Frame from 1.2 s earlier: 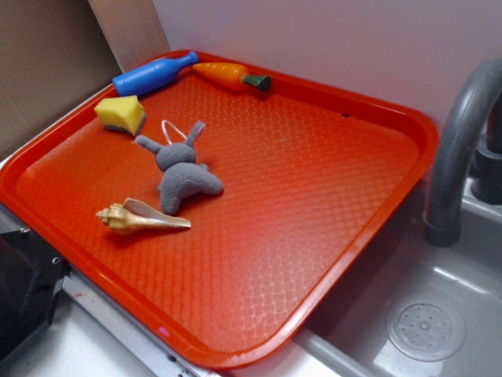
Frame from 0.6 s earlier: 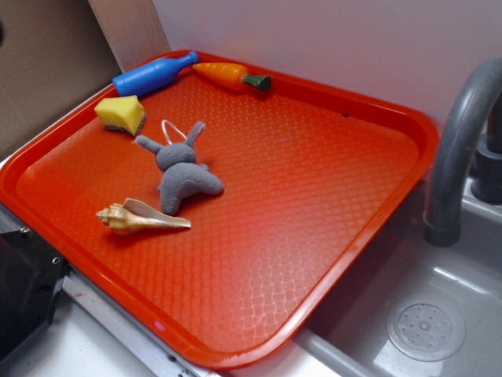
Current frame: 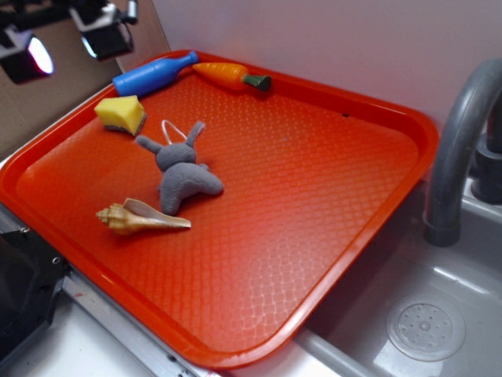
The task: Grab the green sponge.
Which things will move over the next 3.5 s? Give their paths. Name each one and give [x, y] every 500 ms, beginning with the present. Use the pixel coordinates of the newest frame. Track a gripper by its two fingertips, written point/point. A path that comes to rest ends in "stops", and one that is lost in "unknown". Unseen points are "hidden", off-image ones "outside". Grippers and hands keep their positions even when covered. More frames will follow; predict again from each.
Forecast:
yellow and green sponge: [121, 115] [121, 115] [121, 115] [121, 115] [126, 113] [134, 104] [147, 61] [122, 36]
robot's right gripper: [53, 71]/[116, 52] [90, 101]/[138, 70] [102, 107]/[136, 76] [103, 115]/[136, 86] [112, 124]/[142, 99] [121, 110]/[143, 95] [145, 62]/[175, 51] [137, 20]/[163, 10]

